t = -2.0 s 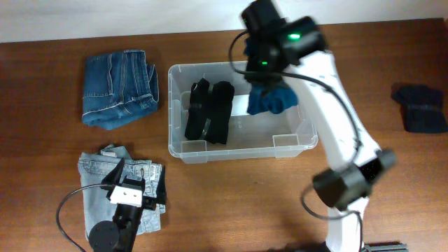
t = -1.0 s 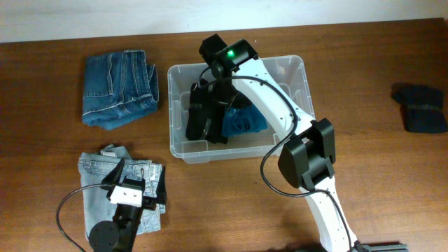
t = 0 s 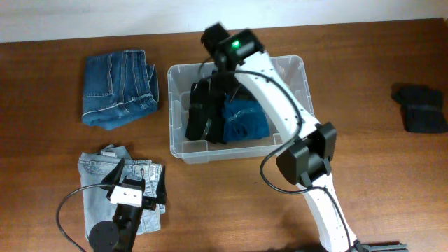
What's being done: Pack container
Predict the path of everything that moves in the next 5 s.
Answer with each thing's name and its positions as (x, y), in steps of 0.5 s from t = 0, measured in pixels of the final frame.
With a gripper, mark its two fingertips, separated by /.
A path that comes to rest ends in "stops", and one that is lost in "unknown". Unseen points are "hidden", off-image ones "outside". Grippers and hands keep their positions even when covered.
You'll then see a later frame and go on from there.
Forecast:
robot's right gripper: (223, 90)/(253, 94) (231, 72)/(232, 72) (237, 86)/(237, 86) (240, 82)/(243, 82) (272, 80)/(273, 80) (272, 108)/(272, 108) (259, 110)/(259, 110) (267, 95)/(269, 94) (342, 43)/(368, 43) (398, 81)/(423, 84) (419, 103)/(445, 104)

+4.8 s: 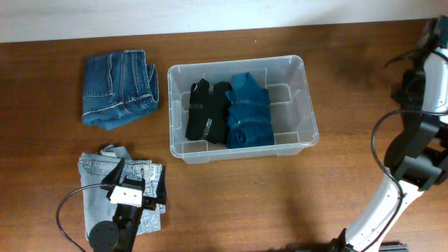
dark grey taped garment bundle: (422, 109) (422, 109) (422, 109) (422, 109) (422, 109) (422, 107) (409, 84) (350, 68) (284, 89) (277, 106) (274, 112)
robot's right gripper: (413, 99)/(439, 100) (410, 104)/(437, 103) (402, 113)/(428, 111) (402, 117)/(428, 114) (405, 117)/(422, 115) (410, 120)/(410, 120) (426, 65)/(427, 65) (334, 72)/(334, 72) (276, 93)/(277, 93) (271, 107)/(272, 107) (271, 110)/(282, 109)

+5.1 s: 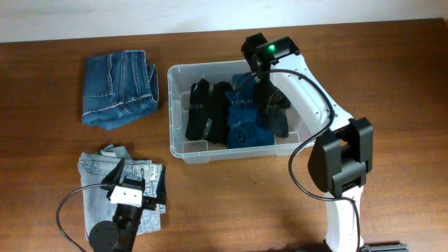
robot's right gripper: (272, 108)/(281, 108) (269, 106)/(271, 106) (261, 113)/(264, 113) (269, 70)/(302, 72) (325, 121)/(373, 125) (340, 162)/(388, 164) (340, 161)/(387, 162) (343, 163)/(385, 168) (323, 147)/(361, 146) (312, 150)/(349, 143) (306, 153)/(341, 145)

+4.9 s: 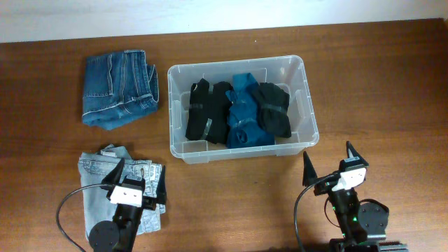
robot's left gripper: (125, 159)/(163, 167) (125, 159)/(163, 167) (125, 159)/(163, 167) (125, 159)/(163, 167) (119, 154)/(159, 162) (84, 147)/(127, 146) (82, 165)/(124, 163) (89, 199)/(125, 184) (102, 203)/(134, 183) (105, 208)/(136, 187) (106, 212)/(137, 192)
robot's right gripper: (306, 153)/(342, 145) (313, 151)/(349, 148) stops

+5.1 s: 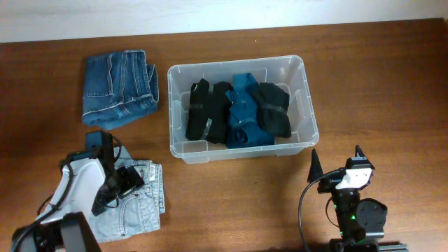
folded light blue jeans: (122, 196) (121, 187) (121, 178) (120, 170) (120, 170) (120, 170) (121, 170) (118, 165) (132, 109) (185, 66) (255, 73)
robot's left gripper: (107, 209)/(136, 189) (105, 182)/(132, 161) (94, 152)/(125, 132) (74, 191)/(100, 165) (89, 191)/(113, 167) (91, 191)/(115, 169) (101, 185)/(111, 176) (104, 174)/(106, 172) (85, 109)/(87, 107) (192, 62)/(195, 63) (254, 70)/(257, 69)

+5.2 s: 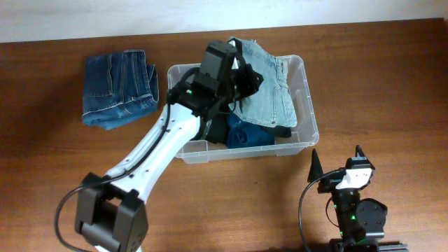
folded light blue jeans: (261, 85) (265, 92) (262, 99) (262, 101) (262, 101) (262, 104) stops
robot's left gripper: (259, 79)/(262, 77) (267, 89)/(270, 88) (250, 107)/(277, 100) (225, 103)/(257, 104) (243, 54)/(243, 54) (243, 88)/(243, 88) (247, 82)/(247, 82) (252, 69)/(252, 69) (247, 84)/(247, 84) (244, 82)/(244, 82) (247, 123)/(247, 123)

